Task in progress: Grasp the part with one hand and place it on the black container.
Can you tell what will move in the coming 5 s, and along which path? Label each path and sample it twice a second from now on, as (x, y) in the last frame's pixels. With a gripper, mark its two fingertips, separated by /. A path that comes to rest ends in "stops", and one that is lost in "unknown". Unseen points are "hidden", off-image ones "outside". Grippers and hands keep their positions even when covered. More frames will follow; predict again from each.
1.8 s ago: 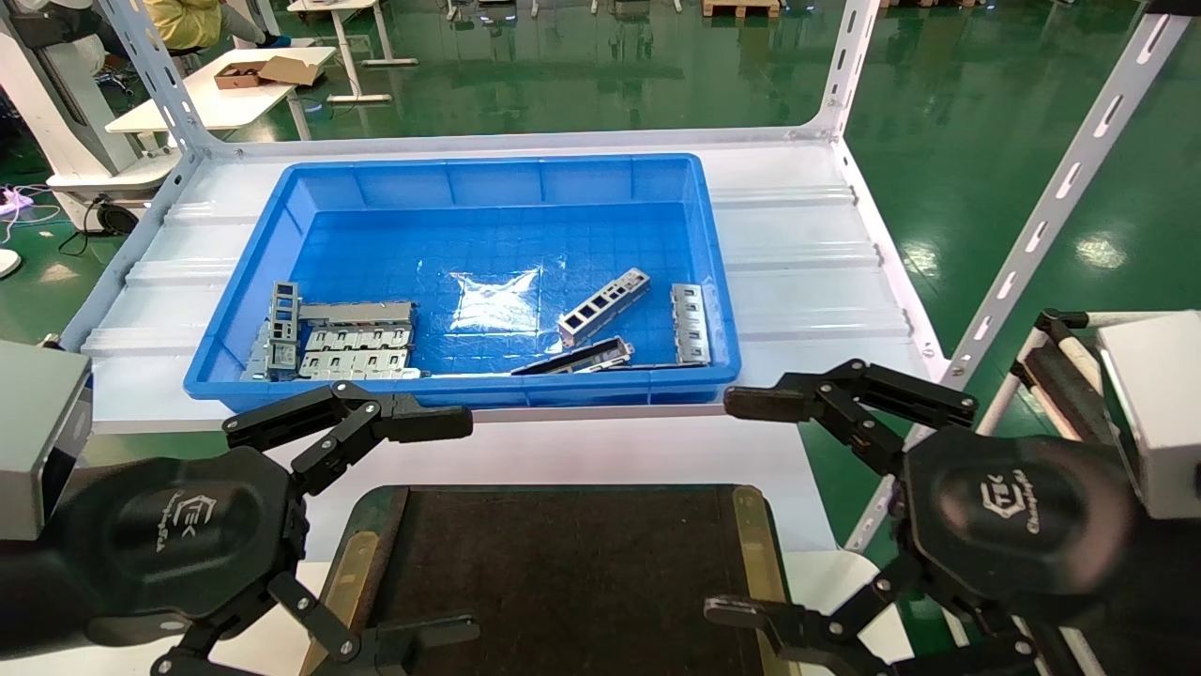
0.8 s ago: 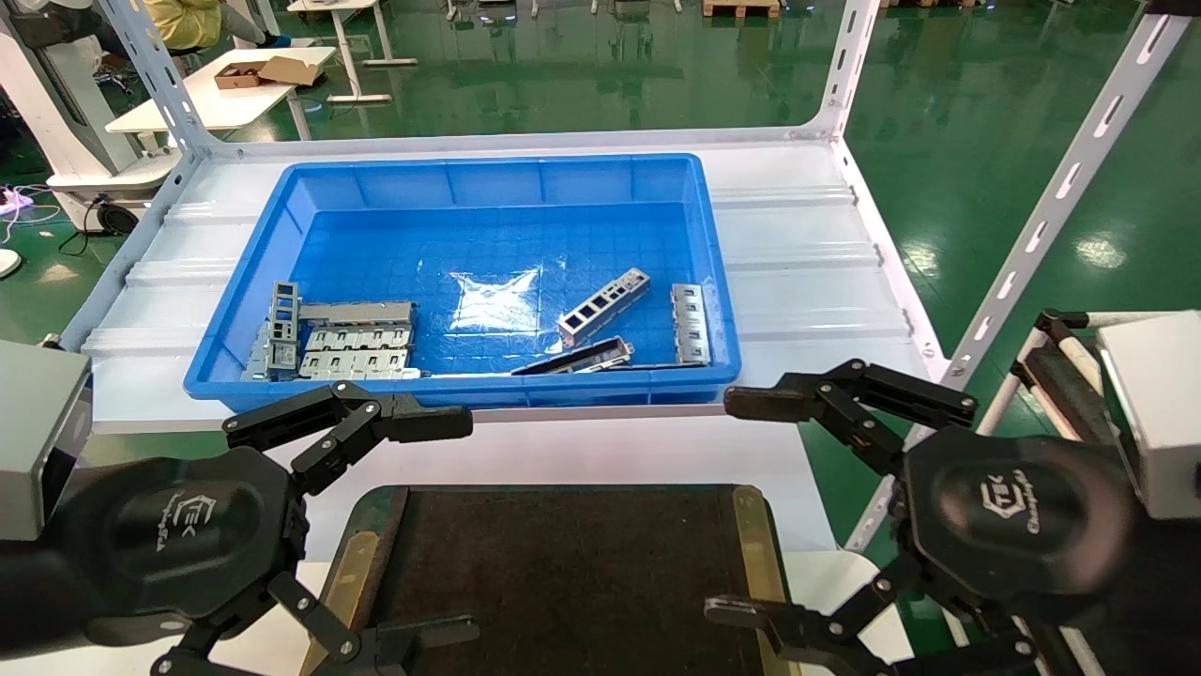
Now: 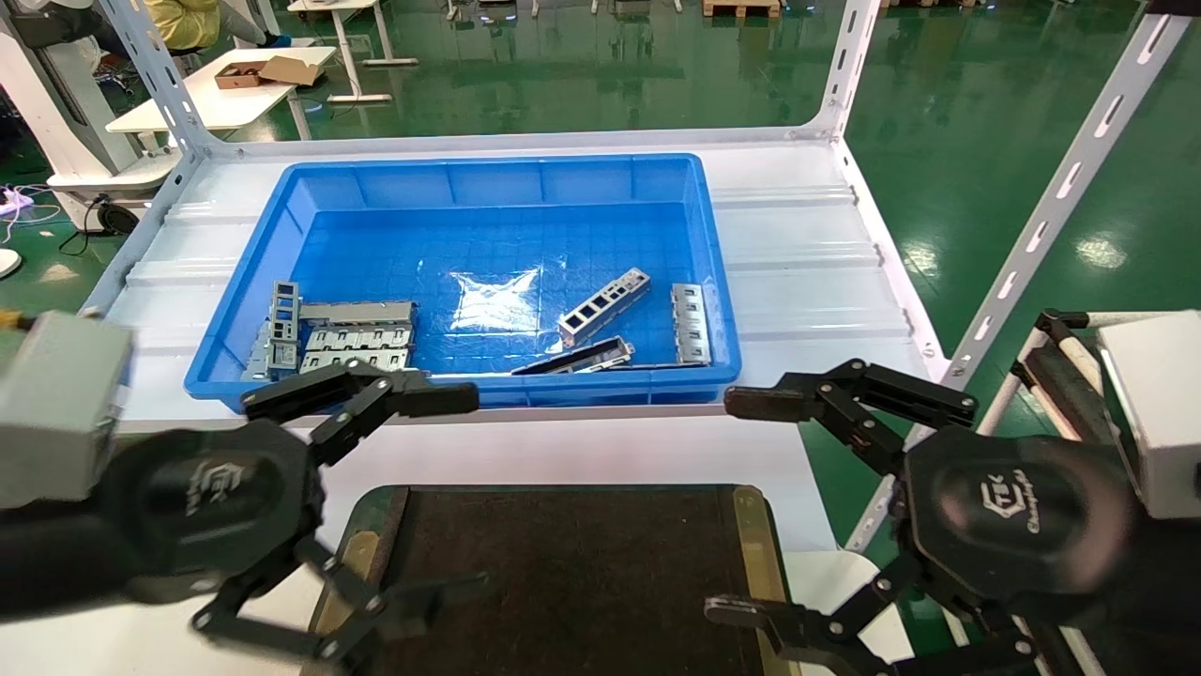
slotted silver metal part: (604, 306) (604, 306) (604, 306) (604, 306) (604, 306) (604, 306) (604, 306) (604, 306) (599, 299) (618, 379) (637, 460)
robot's left gripper: (471, 561)/(462, 411) (536, 440)/(510, 329) (591, 345)/(552, 265) (619, 301)/(576, 240) (628, 306)/(584, 252) (616, 316)/(572, 266) (601, 319)/(563, 278) (589, 320)/(567, 297) (587, 303)/(577, 293) (606, 286)/(596, 275) (604, 344)/(597, 330)
robot's right gripper: (723, 607)/(724, 397) (723, 607)/(724, 397) (723, 607)/(724, 397) (723, 607)/(724, 397) (723, 607)/(724, 397) (722, 606)/(723, 397) (709, 584)/(711, 410) (688, 536)/(692, 443) (682, 499)/(683, 474) stops

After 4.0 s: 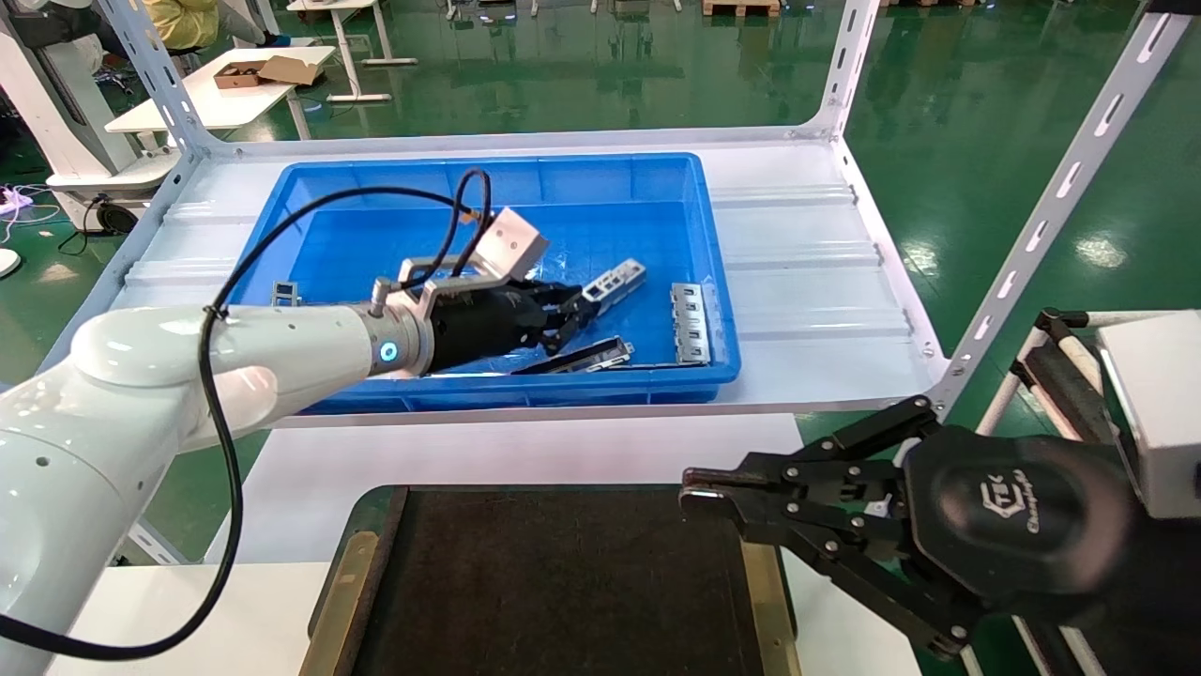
slotted silver metal part: (599, 299) (618, 379) (637, 460) (657, 541) (650, 596) (627, 607) (598, 564) (582, 549) (574, 561) (580, 577) (581, 581)
robot's left gripper: (587, 303)/(577, 293) (606, 286)/(596, 275) (604, 344)/(597, 330) (613, 544)/(608, 525) outside/(619, 661) (608, 629)/(596, 620) (594, 581)/(582, 578) (577, 566)/(564, 566) (573, 577)/(561, 577) (576, 590)/(563, 590) (577, 597)/(560, 597)

